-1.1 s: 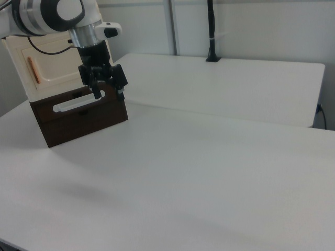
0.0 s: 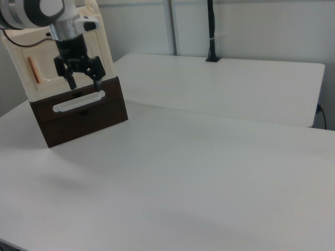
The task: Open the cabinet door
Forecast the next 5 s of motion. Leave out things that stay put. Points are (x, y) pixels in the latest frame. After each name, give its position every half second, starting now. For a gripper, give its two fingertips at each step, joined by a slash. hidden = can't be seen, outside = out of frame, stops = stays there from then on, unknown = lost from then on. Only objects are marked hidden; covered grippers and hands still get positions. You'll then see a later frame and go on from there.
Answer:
cream cabinet door with orange handle: (65, 60) (65, 60) (65, 60) (65, 60) (65, 60) (67, 61) (69, 63) (72, 64) (75, 65) (79, 65) (94, 65)
gripper: (100, 92)/(77, 90) (71, 69)/(46, 68) (55, 62)/(29, 66) (45, 66)/(24, 71) (41, 67)/(31, 69) (36, 68)/(32, 69) (51, 77)/(40, 79) (65, 60)/(35, 63) (36, 53)/(5, 56) (31, 58)/(1, 62) (66, 67)/(39, 70)

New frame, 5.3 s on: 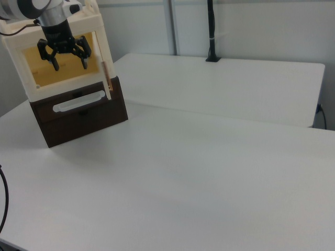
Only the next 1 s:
cream cabinet door with orange handle: (103, 65) (112, 61) (122, 58)
gripper: (85, 68)/(59, 70) (108, 75)/(84, 75) (119, 89)/(96, 87)

